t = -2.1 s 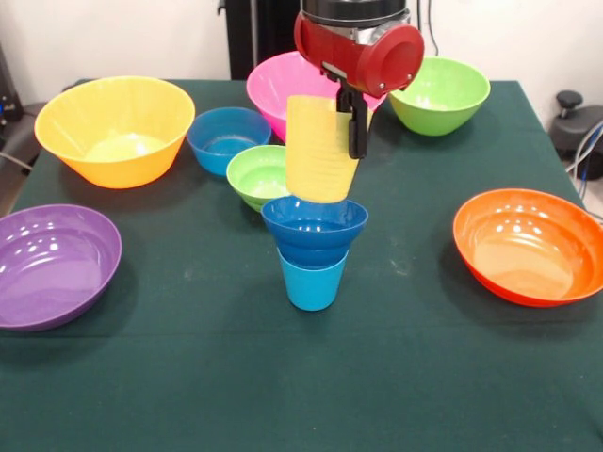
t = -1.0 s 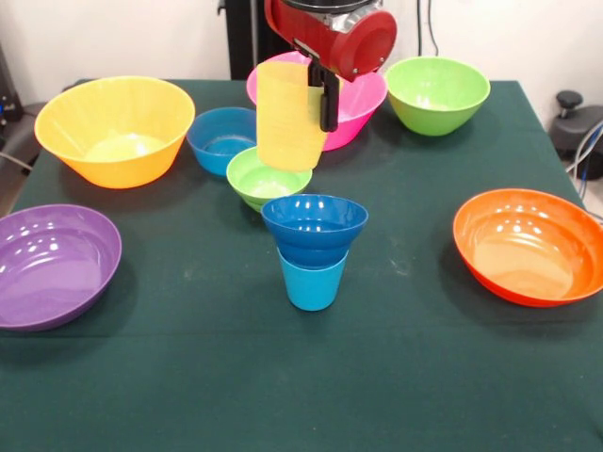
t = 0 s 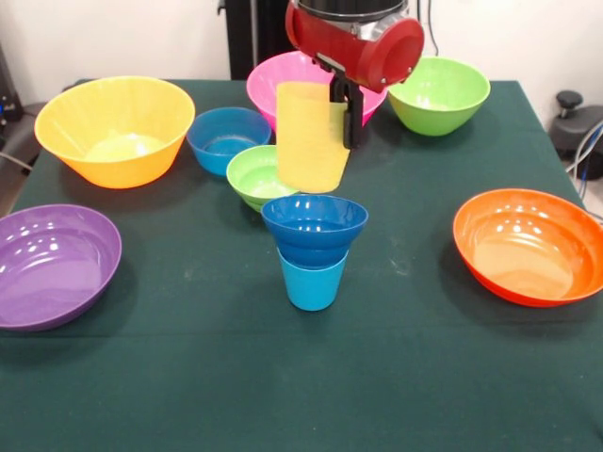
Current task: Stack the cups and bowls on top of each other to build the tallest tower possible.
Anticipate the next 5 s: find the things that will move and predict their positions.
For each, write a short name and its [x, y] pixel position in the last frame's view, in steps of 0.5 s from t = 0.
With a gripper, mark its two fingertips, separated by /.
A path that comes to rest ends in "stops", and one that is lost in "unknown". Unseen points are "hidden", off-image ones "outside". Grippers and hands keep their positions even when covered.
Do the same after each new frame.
translucent yellow cup: [314, 137] [317, 155] [320, 171] [320, 181] [321, 186] [322, 190] [325, 192] [327, 193] [323, 193] [315, 194] [311, 196]
gripper: [345, 143]/[345, 143] [346, 168]/[346, 168] [347, 181]/[347, 181] [349, 192]/[349, 192] [349, 196]/[349, 196] [349, 200]/[349, 200] [353, 200]/[353, 200] [356, 201]/[356, 201] [354, 201]/[354, 201] [341, 202]/[341, 202] [337, 203]/[337, 203]

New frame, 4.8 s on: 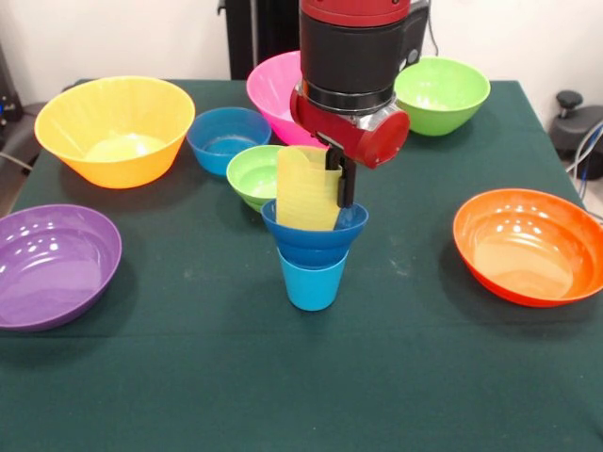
translucent yellow cup: [310, 195] [312, 197] [321, 204] [322, 211] [318, 213] [305, 212] [291, 210] [305, 211] [330, 214] [339, 215] [337, 212]
small dark blue bowl: [314, 231] [314, 231] [319, 230] [318, 233] [314, 235] [302, 233] [289, 231] [306, 233] [330, 235] [342, 239] [337, 234]
light blue cup: [312, 273] [312, 273] [314, 272] [314, 274] [311, 275] [305, 274] [300, 271] [306, 272] [319, 273] stops
gripper: [338, 202]/[338, 202] [340, 204]/[340, 204] [353, 213]/[353, 213] [353, 223]/[353, 223] [349, 227]/[349, 227] [332, 227]/[332, 227] [318, 222]/[318, 222] [333, 224]/[333, 224] [359, 226]/[359, 226] [370, 227]/[370, 227] [367, 223]/[367, 223]

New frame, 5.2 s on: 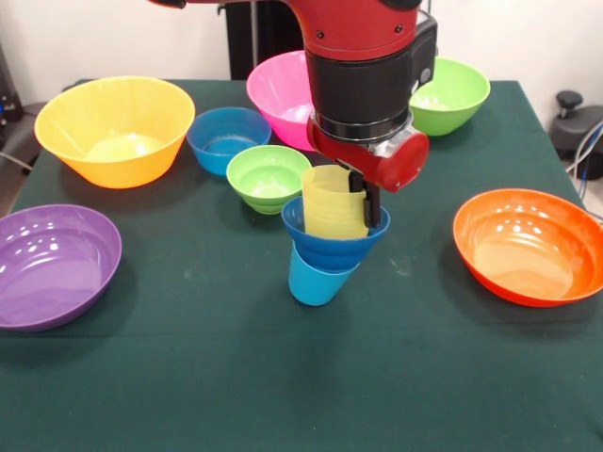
translucent yellow cup: [335, 211] [331, 211] [329, 211] [329, 209] [330, 207] [328, 207] [323, 206] [313, 205] stops
small dark blue bowl: [334, 233] [330, 232] [328, 231] [328, 229] [328, 227] [326, 227] [322, 226] [313, 224] stops
light blue cup: [321, 271] [319, 270] [318, 270] [318, 270] [318, 268] [318, 268] [316, 268] [311, 266] stops
gripper: [366, 223]/[366, 223] [361, 223]/[361, 223] [359, 223]/[359, 223] [360, 219]/[360, 219] [360, 217]/[360, 217] [359, 217]/[359, 217] [354, 216]/[354, 216] [341, 214]/[341, 214] [333, 216]/[333, 216] [343, 225]/[318, 206] [336, 225]/[309, 206]

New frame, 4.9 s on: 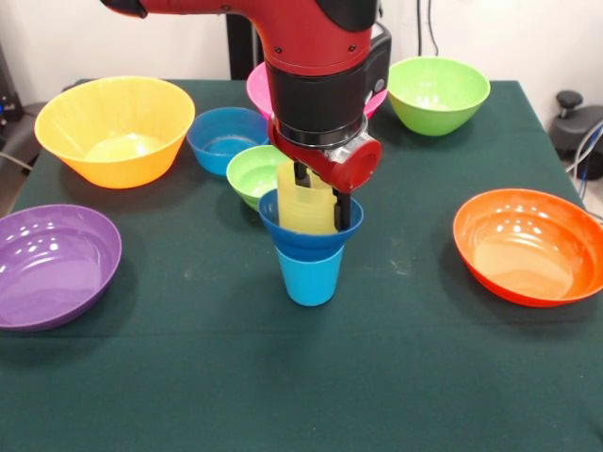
translucent yellow cup: [309, 206] [305, 201] [304, 195] [313, 193] [320, 194] [314, 205] [315, 211] stops
small dark blue bowl: [311, 224] [309, 219] [308, 213] [315, 208] [321, 208] [317, 221] [318, 225] stops
light blue cup: [310, 266] [311, 263] [312, 258] [314, 255] [316, 255] [314, 264] [314, 267] stops
gripper: [336, 226]/[309, 206] [337, 219]/[310, 200] [340, 202]/[314, 183] [348, 195]/[320, 177] [345, 205]/[318, 187] [331, 238]/[302, 220] [334, 246]/[305, 228] [330, 252]/[301, 234] stops

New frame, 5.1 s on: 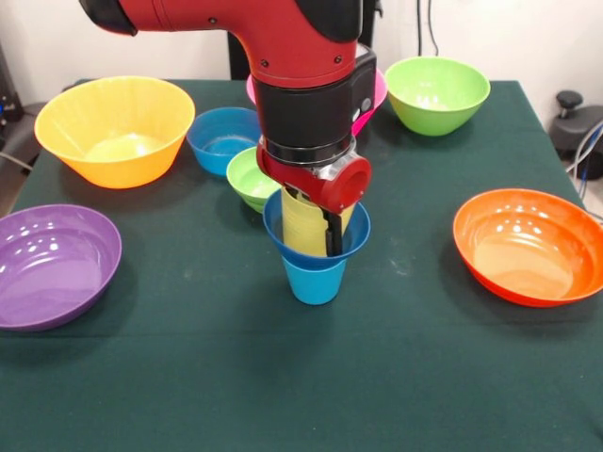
translucent yellow cup: [313, 216] [318, 214] [323, 208] [322, 205] stops
gripper: [328, 254]/[300, 236] [334, 251]/[306, 234] [347, 235]/[318, 219] [358, 233]/[328, 217] [368, 231]/[337, 215] [359, 203]/[329, 187] [342, 139]/[310, 125] [359, 107]/[324, 95] [339, 107]/[305, 95] [255, 92]/[228, 79] [219, 72]/[196, 58]

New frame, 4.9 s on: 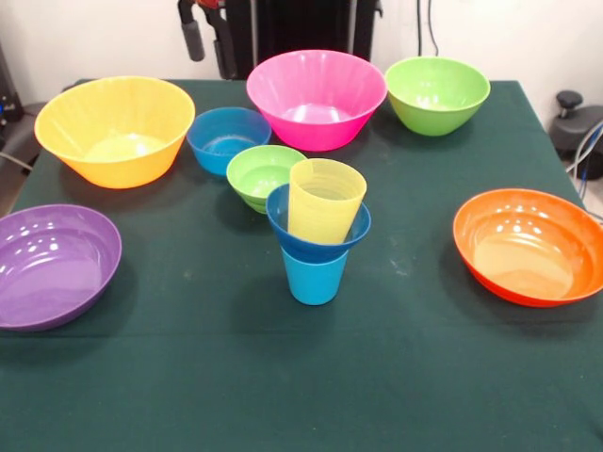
gripper: [222, 74]/[199, 60] [198, 62]/[179, 49] [203, 49]/[184, 39] [263, 59]/[238, 52] [317, 79]/[287, 75] [311, 87]/[282, 84] [305, 97]/[276, 95] [309, 115]/[281, 114] [310, 125]/[284, 124] [307, 128]/[282, 128] [300, 123]/[274, 122]

